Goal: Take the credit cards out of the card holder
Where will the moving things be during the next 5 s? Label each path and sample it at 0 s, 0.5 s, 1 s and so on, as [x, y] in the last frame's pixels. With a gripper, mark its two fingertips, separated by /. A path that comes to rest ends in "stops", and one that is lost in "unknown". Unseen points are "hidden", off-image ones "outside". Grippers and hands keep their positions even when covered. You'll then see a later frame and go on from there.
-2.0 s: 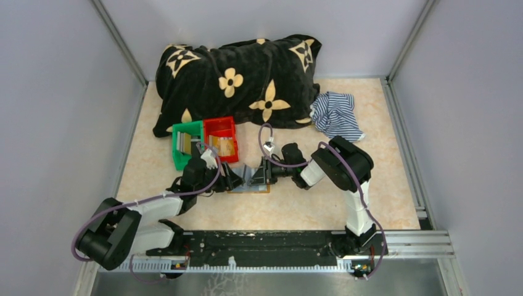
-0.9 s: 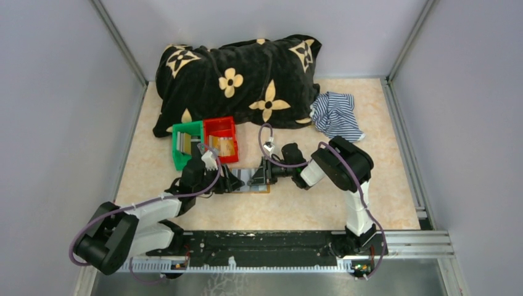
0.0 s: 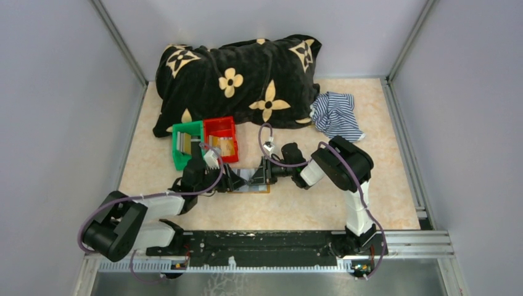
robot's right gripper: [247, 183]/[249, 184] [248, 183]/[249, 183] [246, 181]/[247, 181] [247, 181]/[247, 181] [247, 181]/[247, 181] [247, 181]/[247, 181] [246, 181]/[247, 181] [245, 180]/[247, 180] [247, 180]/[247, 180] [250, 183]/[250, 183] [260, 181]/[260, 181]

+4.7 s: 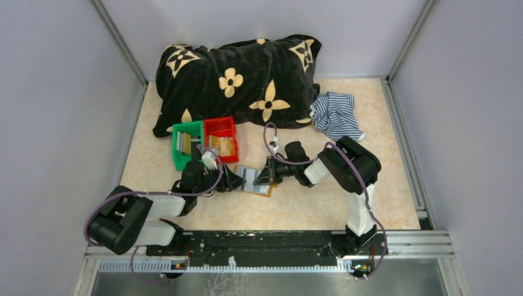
silver card with black stripe: [250, 179] [259, 180] [263, 177] [264, 174] [262, 170] [257, 170] [251, 170] [246, 171] stops
robot's left gripper: [237, 180]/[245, 180] [239, 180]/[246, 180] [239, 181]/[248, 180] [248, 177]/[254, 177] [243, 175]/[248, 177] [241, 173]/[248, 175] [243, 169]/[248, 171] [246, 171]/[246, 171] [246, 169]/[246, 169] stops
robot's right gripper: [254, 183]/[254, 183] [265, 180]/[265, 180] [271, 177]/[271, 177] [270, 174]/[270, 174] [269, 172]/[269, 172] [264, 171]/[264, 171] [254, 174]/[254, 174] [252, 173]/[252, 173] [248, 167]/[249, 167] stops

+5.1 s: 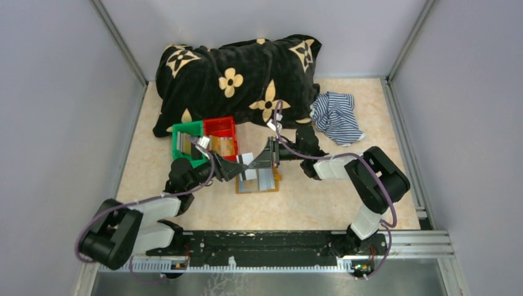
silver card with black stripe: [248, 167] [236, 134] [230, 136] [226, 141] hidden hidden hidden hidden hidden hidden hidden
robot's left gripper: [243, 164]/[247, 165] [213, 153]/[227, 150] [199, 156]/[216, 149] [192, 159]/[210, 151] [191, 161]/[208, 152] [191, 162]/[208, 154] [190, 165]/[207, 156] [189, 167]/[206, 158] [188, 169]/[205, 160] [189, 171]/[207, 162] [191, 171]/[208, 162]
robot's right gripper: [249, 166]/[249, 166] [237, 134]/[237, 134] [231, 137]/[231, 137] [225, 141]/[225, 141] [222, 139]/[222, 139] [226, 142]/[226, 142] [221, 142]/[221, 142] [219, 142]/[219, 142] [217, 148]/[221, 146] [216, 153]/[221, 150] [212, 155]/[217, 153]

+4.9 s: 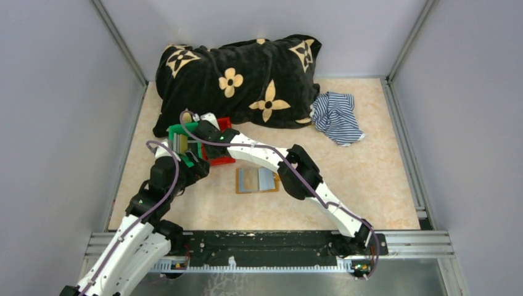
robot's left gripper: [191, 171]/[208, 162] [192, 171]/[209, 163] [193, 169]/[210, 161] [196, 164]/[213, 157] [222, 166]/[239, 164] [237, 173]/[253, 173] [242, 178]/[256, 179] [240, 178]/[255, 179] [238, 180]/[254, 182] [243, 180]/[258, 182] [246, 179]/[261, 181]
robot's right gripper: [212, 155]/[218, 152] [211, 156]/[217, 153] [212, 141]/[218, 138] [248, 148]/[253, 146] [258, 168]/[266, 166] [251, 175]/[258, 173] [257, 176]/[263, 175] [260, 176]/[265, 175] stops

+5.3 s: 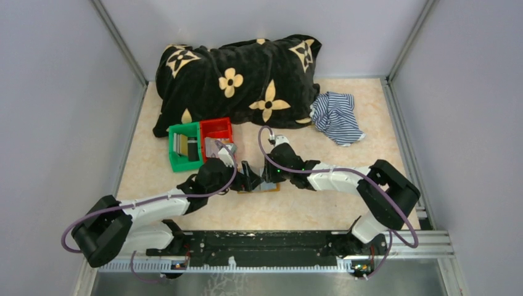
gold card with black stripe: hidden hidden hidden [268, 179] [267, 178] [268, 178] [268, 178] [267, 178] [265, 177] [263, 177] [254, 173]
robot's left gripper: [248, 177]/[263, 179] [254, 177]/[268, 180] [261, 174]/[275, 178] [258, 170]/[273, 174] [258, 176]/[272, 178] [254, 178]/[268, 178] [261, 178]/[273, 179] [263, 178]/[266, 178] [261, 178]/[261, 178] [257, 177]/[257, 177] [247, 173]/[247, 173]
robot's right gripper: [263, 175]/[268, 175] [266, 171]/[271, 171] [268, 169]/[273, 169] [266, 172]/[271, 172] [270, 180]/[270, 180] [276, 179]/[276, 179] [274, 179]/[274, 179] [273, 179]/[273, 179] stops

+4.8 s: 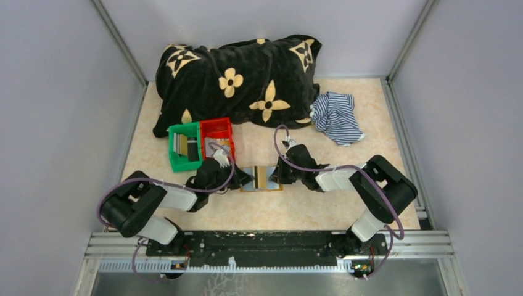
gold card with black stripe: [261, 177] [253, 171] [251, 167] [249, 163] [249, 161] [247, 161] [243, 147] [227, 130] [217, 135] hidden hidden
robot's left gripper: [253, 176]/[253, 176] [241, 166]/[241, 166] [235, 163]/[235, 163] [240, 162]/[240, 162] [240, 160]/[240, 160] [239, 161]/[239, 161] [220, 157]/[230, 155] [196, 163]/[211, 156] [189, 165]/[205, 157] stops
robot's right gripper: [270, 179]/[270, 179] [269, 178]/[269, 178] [265, 166]/[265, 166] [263, 159]/[267, 158] [256, 161]/[258, 160] [252, 162]/[252, 162] [250, 154]/[250, 154] [230, 131]/[230, 131] [221, 141]/[221, 141] [226, 141]/[226, 141] [225, 146]/[225, 146]

